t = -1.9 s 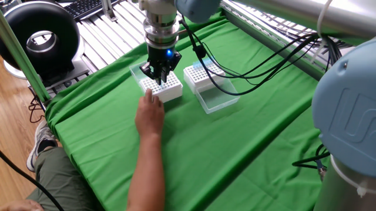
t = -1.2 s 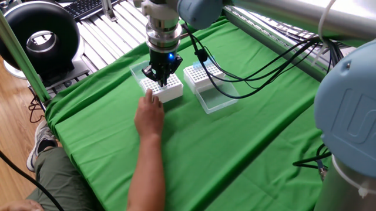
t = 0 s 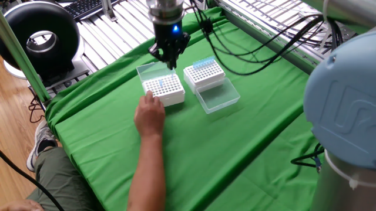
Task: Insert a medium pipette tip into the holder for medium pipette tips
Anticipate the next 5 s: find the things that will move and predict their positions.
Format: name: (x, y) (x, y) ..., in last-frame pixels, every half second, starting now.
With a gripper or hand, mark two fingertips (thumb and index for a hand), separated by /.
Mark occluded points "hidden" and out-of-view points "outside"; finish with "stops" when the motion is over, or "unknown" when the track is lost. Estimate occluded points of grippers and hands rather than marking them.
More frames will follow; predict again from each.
blue pipette tip: (173, 74) (178, 66) (185, 61) (190, 60) (192, 63) (191, 64) stops
human hand on the right: (142, 98)/(149, 91) (146, 104)/(152, 95) (171, 107)/(179, 99) (196, 107)/(207, 101) (196, 107)/(206, 101) (196, 107)/(206, 101) (191, 107)/(201, 102) (163, 108)/(170, 99) (145, 105)/(150, 95) (142, 104)/(146, 94) (142, 104)/(146, 94)
gripper: (172, 69)/(172, 69) (179, 58)/(179, 58) (186, 54)/(186, 54) (190, 54)/(190, 54) (191, 57)/(191, 56) (187, 62)/(193, 57) (188, 65)/(194, 59) (176, 68)/(183, 63) (156, 78)/(165, 73) (153, 82)/(161, 78) (155, 85)/(163, 81)

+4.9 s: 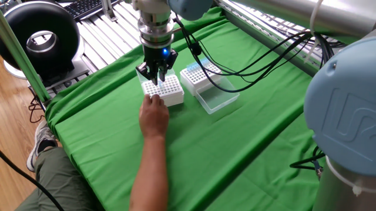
blue pipette tip: (160, 84) (160, 84) (160, 86) (162, 85) (165, 81) (170, 71) (175, 64) (180, 61) (183, 62) (185, 65) (187, 66)
gripper: (154, 84)/(162, 80) (156, 87)/(163, 83) (159, 87)/(162, 86) (162, 85)/(163, 84) (166, 77)/(166, 76) (169, 67)/(169, 67) (174, 59)/(174, 59) (180, 55)/(180, 55) (183, 56)/(183, 56) (185, 59)/(186, 59) (187, 61)/(187, 60)

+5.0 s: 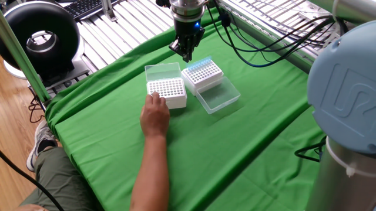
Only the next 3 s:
human hand on the left: outside outside outside outside outside (33, 205)/(26, 193) (57, 204)/(43, 186)
gripper: (187, 61)/(187, 60) (188, 61)/(188, 61) (186, 65)/(191, 61) (189, 67)/(193, 64) (199, 58)/(201, 57) (206, 50)/(207, 50) (211, 52)/(211, 52)

